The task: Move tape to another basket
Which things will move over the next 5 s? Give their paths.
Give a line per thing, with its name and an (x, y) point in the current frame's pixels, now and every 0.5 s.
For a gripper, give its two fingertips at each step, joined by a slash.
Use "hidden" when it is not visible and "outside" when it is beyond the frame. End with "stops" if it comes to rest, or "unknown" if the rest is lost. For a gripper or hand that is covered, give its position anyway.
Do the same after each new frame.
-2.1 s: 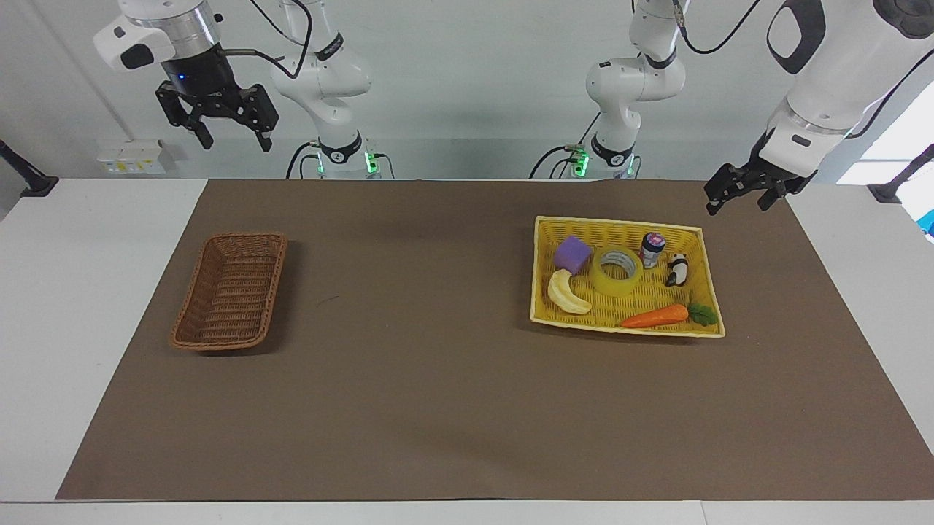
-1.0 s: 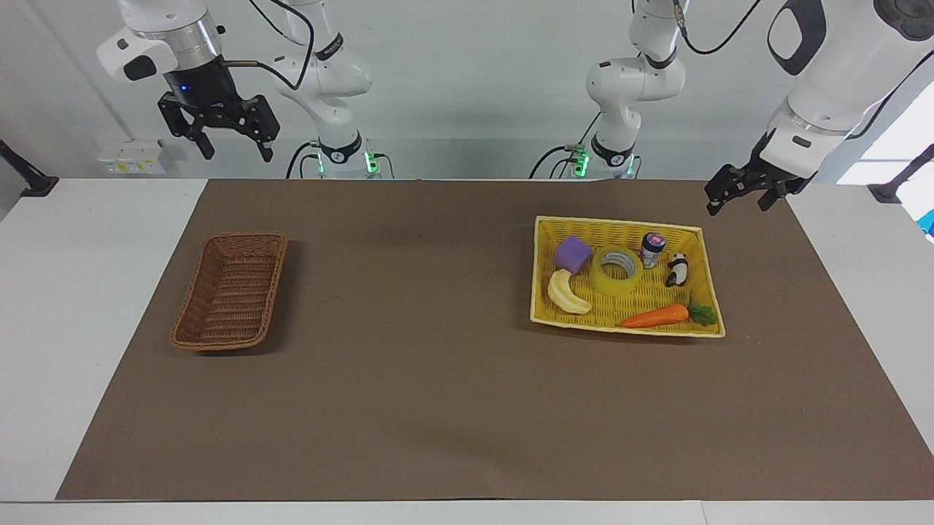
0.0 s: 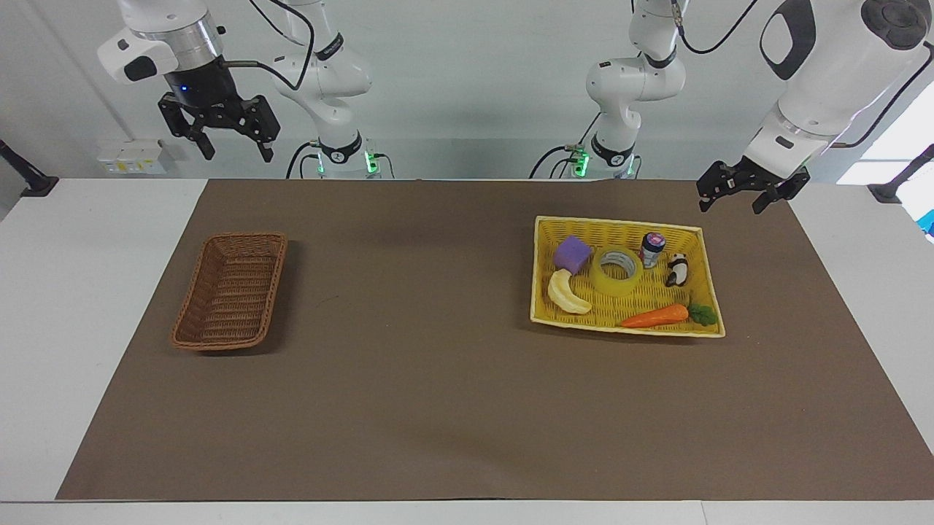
yellow tape roll: (616, 270) (616, 270) (616, 270) (616, 270) (614, 269) (611, 267) (603, 260) (563, 256) (488, 253) (449, 249) (434, 245)
robot's left gripper: (705, 208)/(755, 209) (680, 221)/(728, 230) (639, 248)/(682, 258) (620, 265)/(658, 275) (626, 271)/(638, 273) (627, 271)/(636, 271) (622, 263)/(631, 263) (579, 261)/(587, 262) (499, 258)/(507, 260) (463, 253)/(471, 255) (447, 248)/(455, 251)
robot's right gripper: (212, 156)/(267, 158) (212, 156)/(267, 158) (212, 156)/(267, 158) (212, 156)/(267, 158) (212, 156)/(266, 158) (212, 156)/(266, 158) (213, 157)/(268, 159) (287, 211)/(338, 205) (373, 225)/(419, 212) (402, 245)/(442, 227) (408, 250)/(436, 235)

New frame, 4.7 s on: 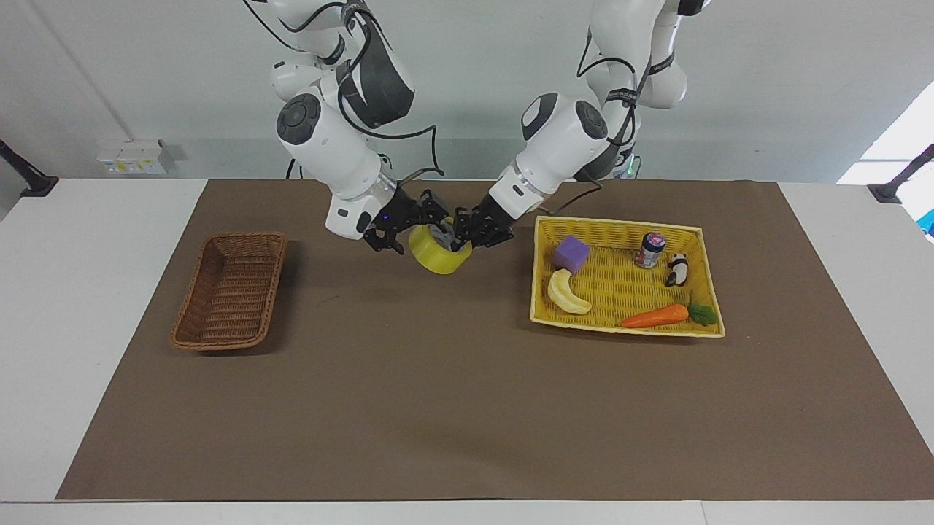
yellow tape roll: (439, 246) (431, 244) (424, 241) (371, 240) (292, 248) (230, 262) (238, 275) (236, 281) (234, 285) stops
robot's left gripper: (453, 249)/(461, 252) (442, 248)/(452, 251) (434, 236)/(462, 243) (470, 235)/(498, 238) (556, 236)/(593, 236) (640, 224)/(685, 229) (686, 212)/(736, 216) (696, 203)/(746, 206) stops
robot's right gripper: (403, 250)/(442, 231) (414, 247)/(432, 238) (419, 244)/(419, 244) (378, 245)/(378, 245) (248, 250)/(248, 250) (228, 266)/(228, 266) (235, 279)/(235, 279) (232, 283)/(241, 281) (211, 285)/(238, 275) (186, 283)/(221, 269) (203, 263)/(246, 257)

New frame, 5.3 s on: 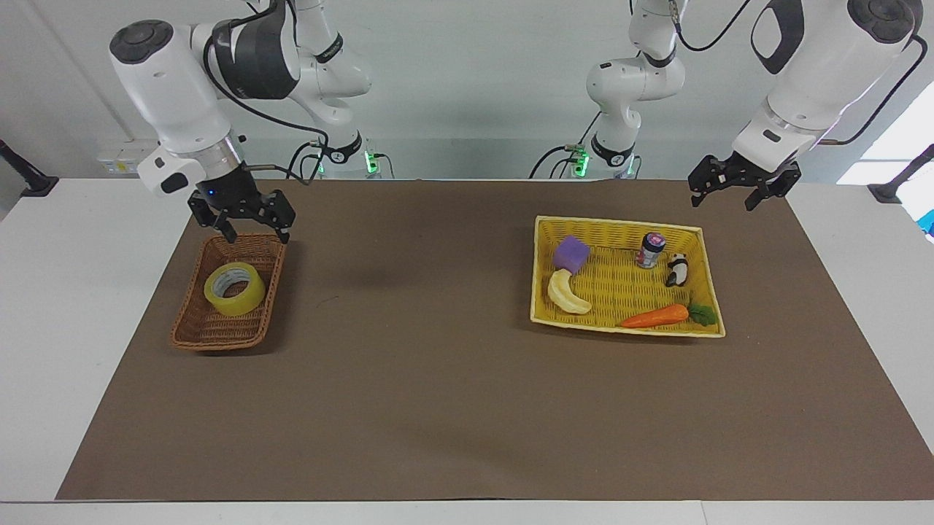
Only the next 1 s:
robot's right gripper: (235, 239)/(284, 239) (205, 147)/(258, 151) (205, 127)/(258, 133)

